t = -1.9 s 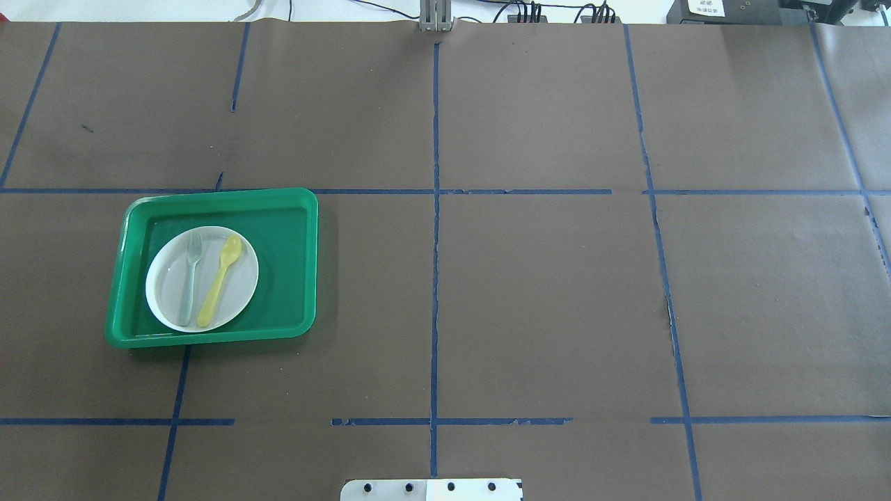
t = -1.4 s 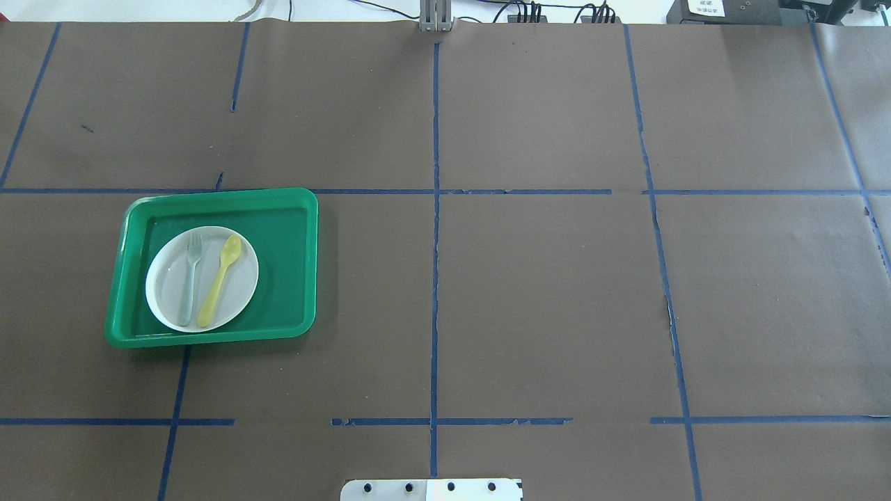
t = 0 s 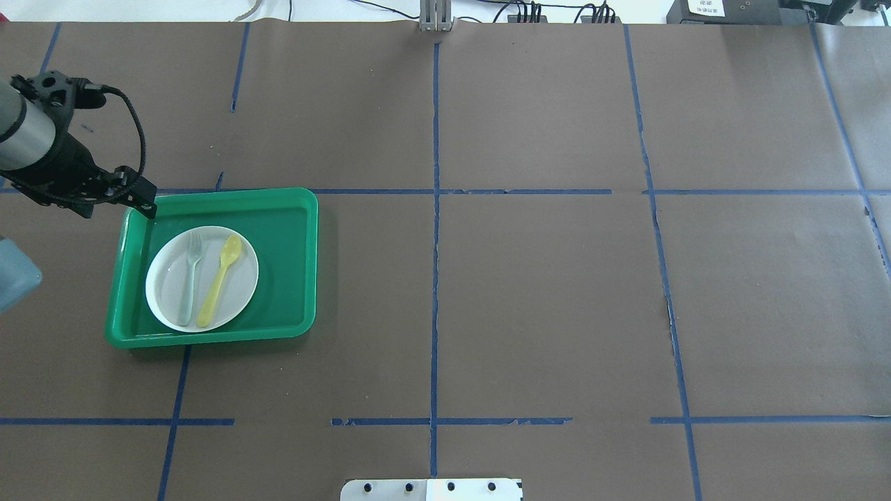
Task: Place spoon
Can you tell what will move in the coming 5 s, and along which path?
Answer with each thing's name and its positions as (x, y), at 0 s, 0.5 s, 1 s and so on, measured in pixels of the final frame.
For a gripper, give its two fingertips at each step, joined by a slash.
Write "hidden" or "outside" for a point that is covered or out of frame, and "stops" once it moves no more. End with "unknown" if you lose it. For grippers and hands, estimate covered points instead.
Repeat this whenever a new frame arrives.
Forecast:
yellow spoon: (220, 278) (220, 278) (220, 278) (220, 278) (220, 278) (220, 278) (220, 278) (222, 279) (212, 277) (189, 252) (188, 221)
robot's left gripper: (88, 210)/(148, 212) (154, 246)/(208, 248) (192, 266)/(234, 268) (202, 268)/(240, 270) (200, 270)/(236, 273) (200, 271)/(236, 274) (202, 276)/(238, 279) (209, 280)/(233, 282) (215, 278)/(223, 279) (181, 256)/(190, 256) (182, 220)/(192, 221)

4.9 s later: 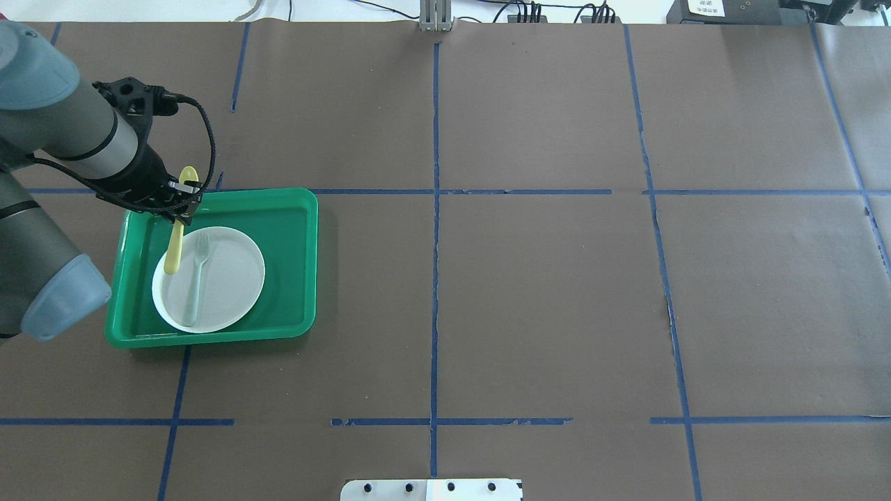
yellow spoon: (181, 218) (242, 237) (276, 259) (281, 266) stops
robot's left gripper: (176, 221)/(185, 222) (242, 234)/(252, 234) (271, 261)/(279, 260) (276, 269)/(284, 268) (264, 268)/(291, 267) (245, 251)/(297, 249) (193, 182)/(253, 182) (60, 114)/(122, 129) outside outside outside

